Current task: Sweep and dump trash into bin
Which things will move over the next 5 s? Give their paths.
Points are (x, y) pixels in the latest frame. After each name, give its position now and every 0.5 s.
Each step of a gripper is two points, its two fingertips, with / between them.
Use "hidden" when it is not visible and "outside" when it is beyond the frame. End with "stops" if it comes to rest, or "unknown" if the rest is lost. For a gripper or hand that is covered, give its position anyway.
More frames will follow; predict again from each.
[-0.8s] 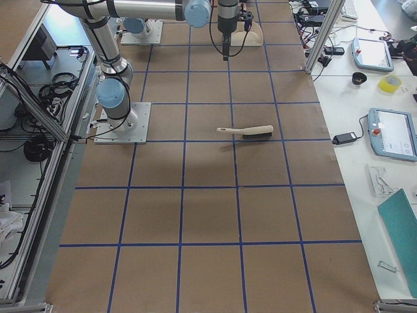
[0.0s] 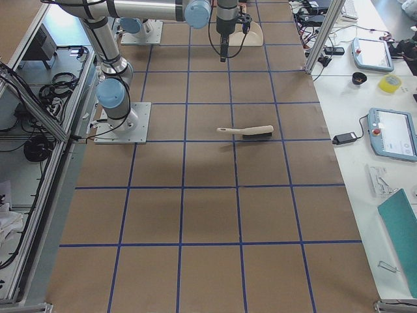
robot's left gripper: outside outside outside outside/(225, 1) outside outside outside outside outside outside outside
robot's right gripper: (224, 49)/(223, 62) (223, 48)/(221, 61) (220, 46)/(219, 59) (219, 45)/(218, 59) (219, 45)/(217, 58) (219, 45)/(217, 58) (219, 43)/(218, 56) (219, 41)/(218, 54) (219, 40)/(217, 53) (219, 43)/(218, 56) (220, 46)/(219, 59)

